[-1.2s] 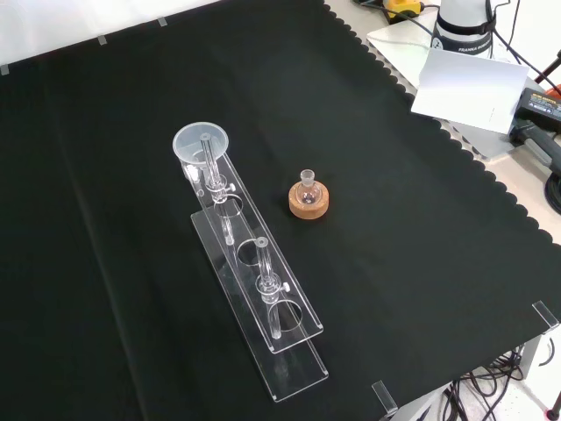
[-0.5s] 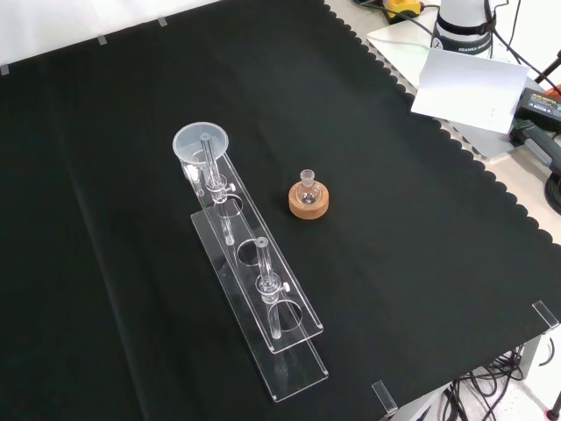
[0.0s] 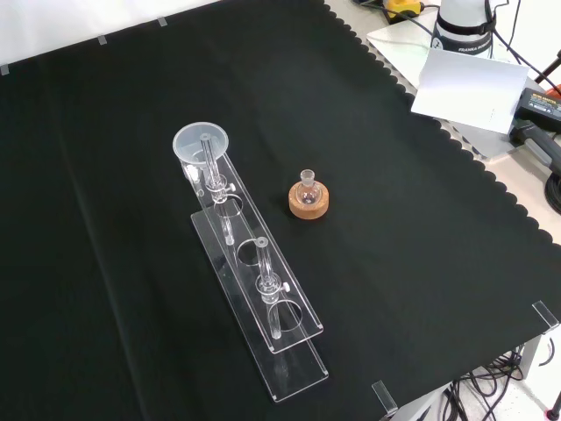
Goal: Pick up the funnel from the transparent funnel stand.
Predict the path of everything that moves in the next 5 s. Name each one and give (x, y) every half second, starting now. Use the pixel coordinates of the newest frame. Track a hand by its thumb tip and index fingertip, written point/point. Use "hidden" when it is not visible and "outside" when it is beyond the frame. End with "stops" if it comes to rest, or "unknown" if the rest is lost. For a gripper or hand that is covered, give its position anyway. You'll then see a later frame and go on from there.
white five-fingered robot hand: outside outside (239, 15)/(179, 7) (232, 54)/(160, 46) (237, 91)/(159, 88) (245, 124)/(165, 130) (244, 130)/(162, 137) (245, 136)/(161, 145) (248, 143)/(164, 156) (248, 145)/(165, 159) (244, 140)/(161, 154)

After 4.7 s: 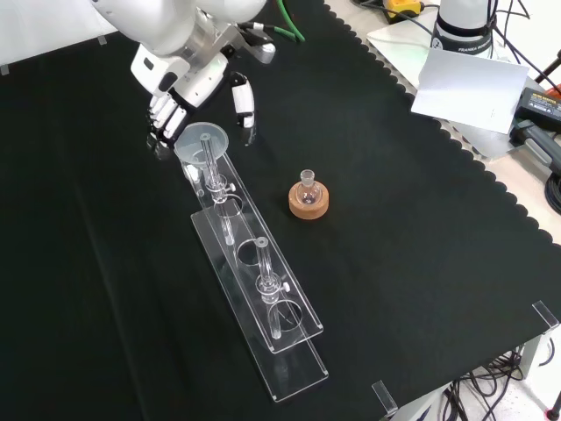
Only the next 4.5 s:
white five-fingered robot hand: (247, 144)/(164, 158) (241, 138)/(159, 152) (251, 151)/(165, 165) (256, 154)/(171, 171) (243, 142)/(160, 155) (240, 135)/(157, 147) (241, 137)/(159, 150) (238, 142)/(156, 158) (242, 144)/(163, 166) (245, 147)/(175, 169)

